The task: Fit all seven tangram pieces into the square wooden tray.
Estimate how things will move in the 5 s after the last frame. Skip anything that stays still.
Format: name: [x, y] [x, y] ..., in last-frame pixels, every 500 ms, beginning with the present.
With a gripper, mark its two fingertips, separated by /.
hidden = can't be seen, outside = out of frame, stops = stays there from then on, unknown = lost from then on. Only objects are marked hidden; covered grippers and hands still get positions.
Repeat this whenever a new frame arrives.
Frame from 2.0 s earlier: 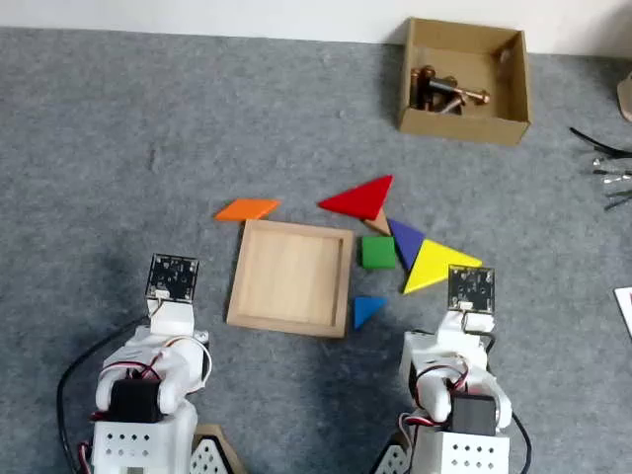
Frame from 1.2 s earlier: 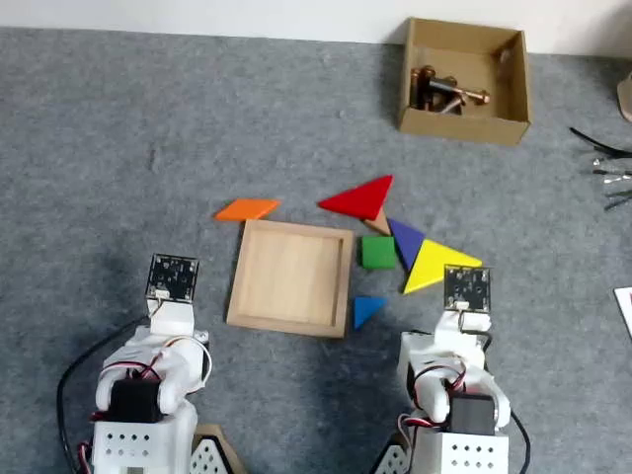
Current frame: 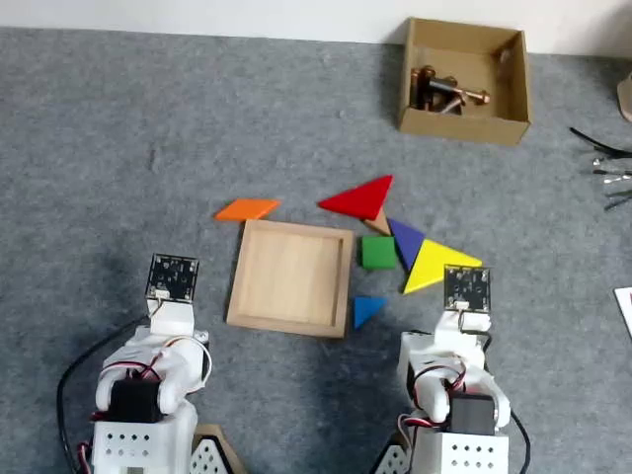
yellow large triangle: [437, 265] [437, 265] [437, 265] [437, 265] [437, 265] [437, 265] [437, 265] [440, 266] [455, 270] [456, 268] [451, 263]
right gripper: [441, 326]/[451, 327] [443, 324]/[453, 325] [445, 322]/[454, 323] [461, 307]/[471, 308] [483, 280]/[493, 281] [467, 250]/[477, 250] [434, 245]/[444, 245] [425, 262]/[435, 262] [442, 265]/[451, 267] [450, 269]/[460, 270] [452, 271]/[464, 273]

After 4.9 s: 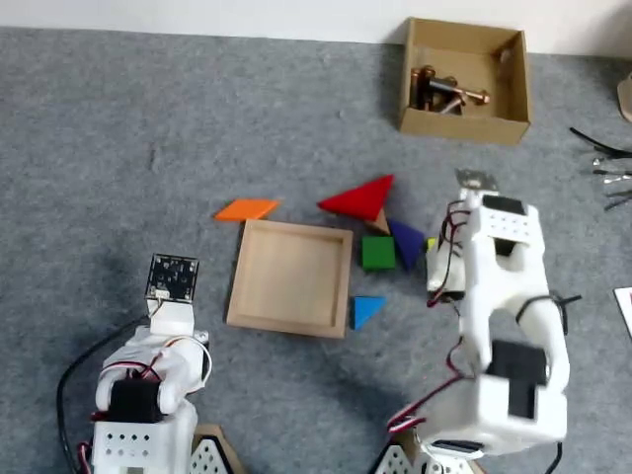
yellow large triangle: [451, 264] [450, 262] [450, 260] [450, 259] [451, 259] [449, 253] [457, 252] [460, 253] [460, 255] [458, 256] [464, 270]
right gripper: [453, 273]/[464, 274] [446, 258]/[463, 271] [438, 244]/[462, 268] [435, 239]/[462, 267] [435, 240]/[461, 268] [431, 236]/[459, 264] [443, 239]/[468, 261] [445, 244]/[475, 255] [450, 248]/[479, 246] [455, 237]/[473, 234] [460, 246]/[476, 245]

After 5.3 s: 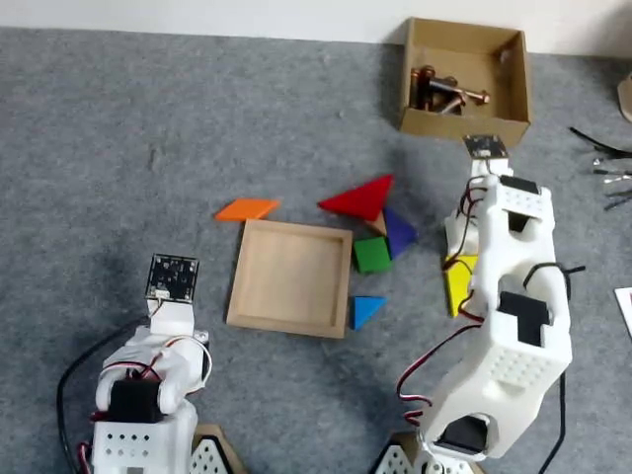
yellow large triangle: [468, 277] [468, 277] [468, 277] [468, 277] [468, 277] [468, 277] [468, 277] [467, 274] [454, 269] [446, 269] [440, 270]
right gripper: [462, 252]/[477, 252] [464, 242]/[490, 252] [450, 253]/[495, 285] [451, 255]/[491, 281] [451, 257]/[487, 277] [451, 257]/[485, 279] [451, 257]/[484, 279] [450, 257]/[483, 275] [436, 255]/[471, 267] [428, 256]/[463, 266] [421, 258]/[458, 266]

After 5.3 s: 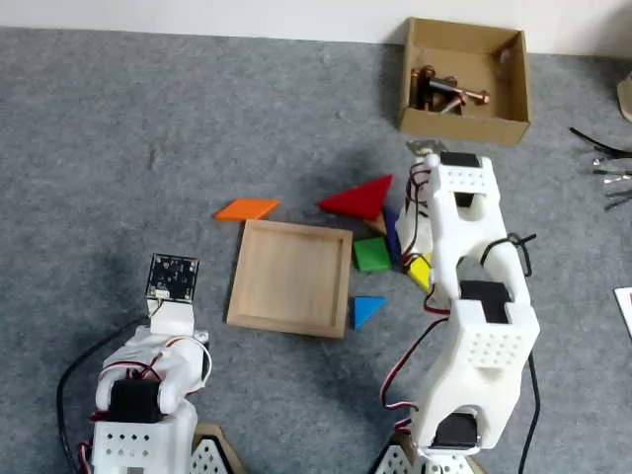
yellow large triangle: [436, 271] [400, 264] hidden hidden hidden hidden [325, 218] [325, 218] [321, 220] [310, 232] [301, 253]
right gripper: [418, 260]/[454, 267] [382, 260]/[416, 255] [355, 259]/[384, 244] [335, 259]/[356, 233] [338, 242]/[359, 216] [327, 232]/[352, 208] [324, 226]/[351, 202] [324, 227]/[351, 204] [319, 229]/[346, 205] [308, 240]/[334, 216] [302, 261]/[324, 238]

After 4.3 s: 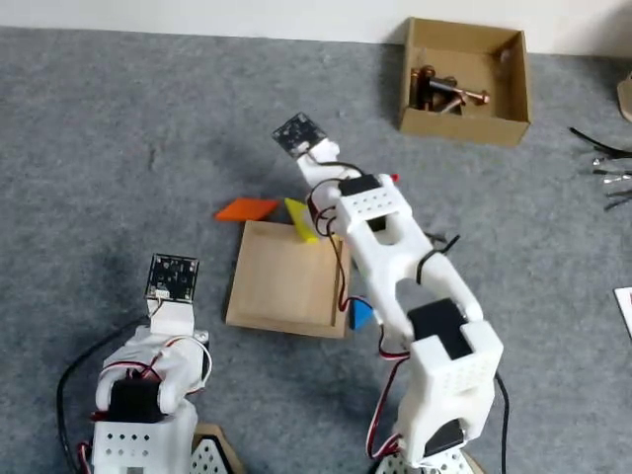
yellow large triangle: [313, 223] [304, 245] [296, 262] [290, 266] [291, 264] [292, 257] [293, 250] [294, 243] [292, 235] stops
right gripper: [311, 231]/[338, 207] [304, 252]/[328, 229] [298, 270]/[319, 247] [293, 268]/[316, 245] [298, 261]/[319, 241] [296, 269]/[313, 253] [294, 276]/[307, 265] [293, 276]/[303, 267] [294, 264]/[304, 256] [323, 246]/[339, 232] [351, 227]/[374, 208]

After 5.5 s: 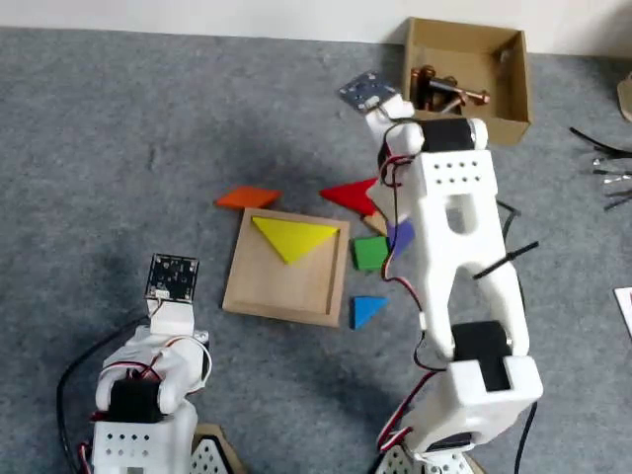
red large triangle: [362, 194] [362, 194] [362, 194] [362, 194] [361, 198] [361, 202] [360, 203] [360, 200] [360, 172] [350, 163] [338, 160]
right gripper: [379, 209]/[409, 185] [372, 217]/[390, 184] [365, 222]/[373, 182] [361, 220]/[366, 181] [361, 221]/[364, 183] [361, 223]/[361, 185] [361, 223]/[361, 185] [360, 218]/[362, 185] [353, 188]/[369, 160] [341, 176]/[365, 151] [328, 168]/[358, 148]

